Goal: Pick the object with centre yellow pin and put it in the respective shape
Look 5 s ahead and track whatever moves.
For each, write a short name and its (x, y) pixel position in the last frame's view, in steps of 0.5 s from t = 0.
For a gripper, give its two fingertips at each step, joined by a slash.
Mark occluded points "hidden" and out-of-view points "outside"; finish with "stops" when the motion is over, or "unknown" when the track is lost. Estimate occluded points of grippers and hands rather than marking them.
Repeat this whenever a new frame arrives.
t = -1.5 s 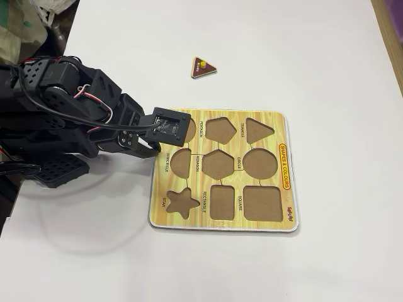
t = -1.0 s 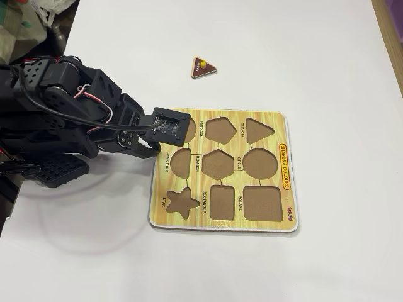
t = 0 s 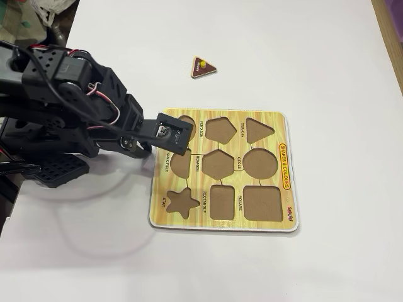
gripper: (150, 155)/(150, 155) (165, 146)/(165, 146) (185, 124)/(185, 124) (187, 94)/(187, 94) (190, 73)/(190, 73) (192, 58)/(192, 58) (197, 58)/(196, 67) (201, 53)/(200, 61) (199, 61)/(199, 69) (198, 63)/(198, 71) (204, 58)/(203, 67)

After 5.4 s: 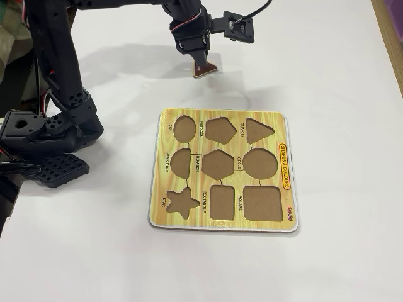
brown triangle piece with yellow pin: (203, 67) (203, 67) (203, 67) (203, 67) (204, 68) (223, 72) (242, 94) (253, 115) (251, 121) (258, 126) (268, 126)
gripper: (205, 60)/(205, 68) (203, 65)/(203, 72) (203, 65)/(203, 72) (203, 65)/(203, 68) (204, 65)/(204, 68) (222, 68)/(222, 71) (241, 91)/(241, 94) (250, 111)/(251, 114) (249, 116)/(250, 119) (256, 120)/(256, 123) (267, 121)/(267, 124)

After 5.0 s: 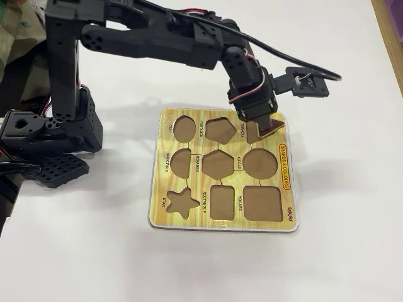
brown triangle piece with yellow pin: (268, 126) (264, 128) (261, 130) stops
gripper: (267, 121)/(267, 124) (265, 122)/(265, 126) (261, 124)/(261, 128) (256, 127)/(256, 131) (256, 127)/(257, 131) (256, 125)/(256, 128) (256, 124)/(256, 127) (257, 123)/(259, 131) (261, 110)/(265, 127) (238, 107)/(241, 124) (215, 106)/(218, 124)

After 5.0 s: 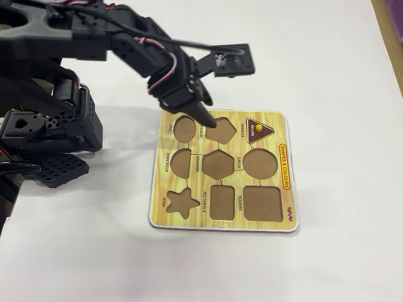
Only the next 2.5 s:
gripper: (215, 106)/(218, 124) (201, 126)/(200, 145) (191, 141)/(188, 160) (180, 147)/(177, 165) (158, 152)/(155, 170) (157, 153)/(154, 171)

